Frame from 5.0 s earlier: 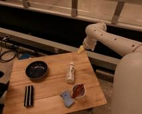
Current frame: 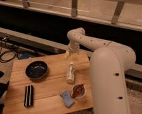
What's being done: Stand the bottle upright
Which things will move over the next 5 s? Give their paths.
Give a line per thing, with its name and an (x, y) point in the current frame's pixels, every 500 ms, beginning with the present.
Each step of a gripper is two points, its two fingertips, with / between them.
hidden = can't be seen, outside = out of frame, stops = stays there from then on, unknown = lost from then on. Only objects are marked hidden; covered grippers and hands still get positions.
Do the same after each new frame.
white plastic bottle: (71, 73) (71, 73) (71, 73) (71, 73) (71, 73) (71, 73) (71, 73) (71, 73) (71, 73) (75, 73) (77, 73)
robot's right gripper: (65, 59)/(77, 55) (66, 62)/(78, 59) (66, 63)/(78, 61) (65, 63)/(76, 61) (65, 64)/(76, 62) (65, 66)/(77, 64) (66, 67)/(77, 65) (65, 67)/(76, 65) (64, 66)/(74, 65) (72, 65)/(75, 65) (74, 64)/(75, 64)

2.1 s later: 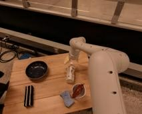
white plastic bottle: (71, 73) (71, 73) (71, 73) (71, 73) (72, 73) (76, 73) (76, 72) (73, 70) (70, 67) (67, 65) (64, 62)
robot's right gripper: (65, 65)/(76, 62) (66, 66)/(77, 64) (66, 67)/(77, 65) (65, 67)/(76, 65) (66, 66)/(74, 65) (73, 65)/(75, 65) (74, 63)/(74, 62) (71, 58)/(71, 58) (66, 56)/(67, 56) (62, 55)/(63, 55) (59, 53)/(59, 53)

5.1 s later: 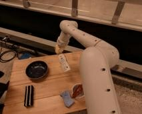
white plastic bottle: (64, 62) (63, 61) (63, 61) (63, 58) (63, 55) (63, 52) (63, 51) (62, 51) (62, 51) (62, 51) (61, 48)
robot's right gripper: (58, 53)/(58, 53) (57, 52)/(57, 51) (59, 50)/(60, 50) (59, 48)/(60, 48) (60, 44)/(60, 44) (57, 42)/(58, 42) (57, 42)/(58, 42) (58, 43)/(58, 43) (58, 43)/(59, 43) (58, 42)/(58, 41) (57, 38)/(57, 38)

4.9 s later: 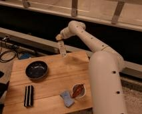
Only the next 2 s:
white plastic bottle: (62, 48) (60, 48) (61, 48) (61, 49) (61, 51)
robot's right gripper: (57, 39)/(58, 38) (55, 40)/(55, 39) (57, 39)/(58, 38) (57, 39)/(58, 39) (58, 42)/(58, 41)

